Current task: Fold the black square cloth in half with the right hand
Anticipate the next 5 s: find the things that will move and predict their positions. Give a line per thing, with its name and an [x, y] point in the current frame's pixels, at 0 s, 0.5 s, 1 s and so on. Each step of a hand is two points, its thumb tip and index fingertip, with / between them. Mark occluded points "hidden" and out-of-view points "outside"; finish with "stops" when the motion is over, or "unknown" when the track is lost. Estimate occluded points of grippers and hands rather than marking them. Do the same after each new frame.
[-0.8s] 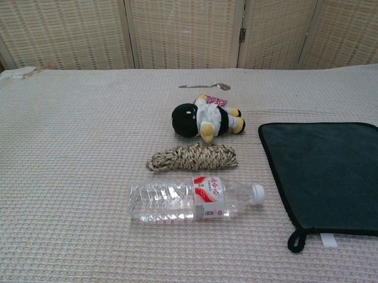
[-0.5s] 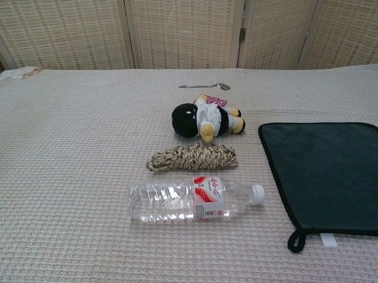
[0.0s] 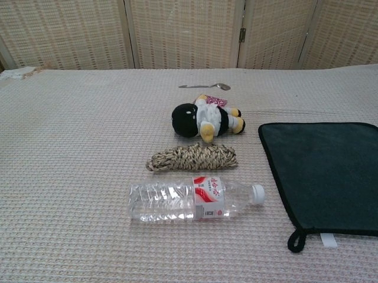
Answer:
black square cloth with yellow underside: [338, 176] [338, 176] [338, 176] [338, 176] [338, 174] [338, 177] [341, 189] [344, 198] [345, 200] stops
right five-fingered robot hand: outside [333, 116]/[319, 104] [316, 126]/[305, 118] [319, 131]/[311, 125] [323, 125]/[317, 121] [326, 139]/[320, 132] [351, 167]/[345, 161] [373, 194]/[367, 189] [377, 209]/[376, 206] [377, 209]/[364, 191] [377, 176]/[366, 152]

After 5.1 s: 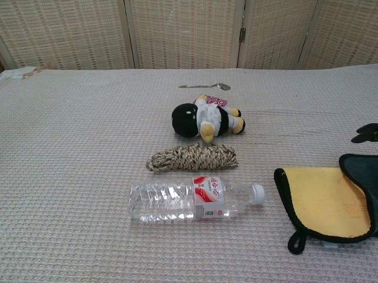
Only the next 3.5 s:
right five-fingered robot hand: [377, 168]/[368, 144] [363, 167]/[318, 143] [354, 169]/[346, 164] [371, 167]/[369, 163] outside outside outside outside

